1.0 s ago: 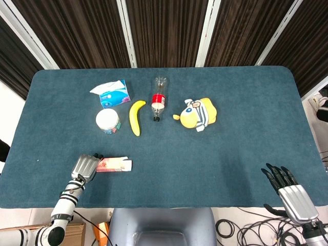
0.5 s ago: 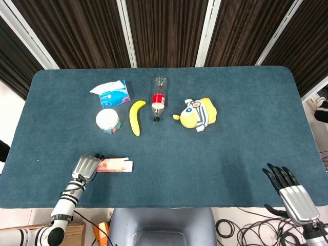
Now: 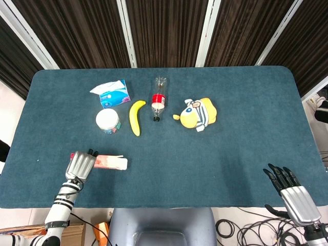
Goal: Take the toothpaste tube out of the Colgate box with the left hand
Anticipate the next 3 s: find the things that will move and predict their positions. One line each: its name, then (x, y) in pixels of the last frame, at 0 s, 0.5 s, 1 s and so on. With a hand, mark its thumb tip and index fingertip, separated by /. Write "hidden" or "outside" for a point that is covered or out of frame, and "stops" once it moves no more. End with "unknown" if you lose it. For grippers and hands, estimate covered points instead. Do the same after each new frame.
red and pink Colgate box: (98, 161) (81, 150) (80, 148) (77, 130) (99, 161) (104, 171) (104, 171)
Colgate toothpaste tube: hidden hidden (116, 151) (109, 155) stops
left robot hand: (91, 167)/(97, 153) (80, 156)/(84, 141) (82, 155)/(88, 141) (72, 138)/(77, 122) (86, 168)/(93, 152) (90, 178)/(96, 163) (87, 182)/(95, 154)

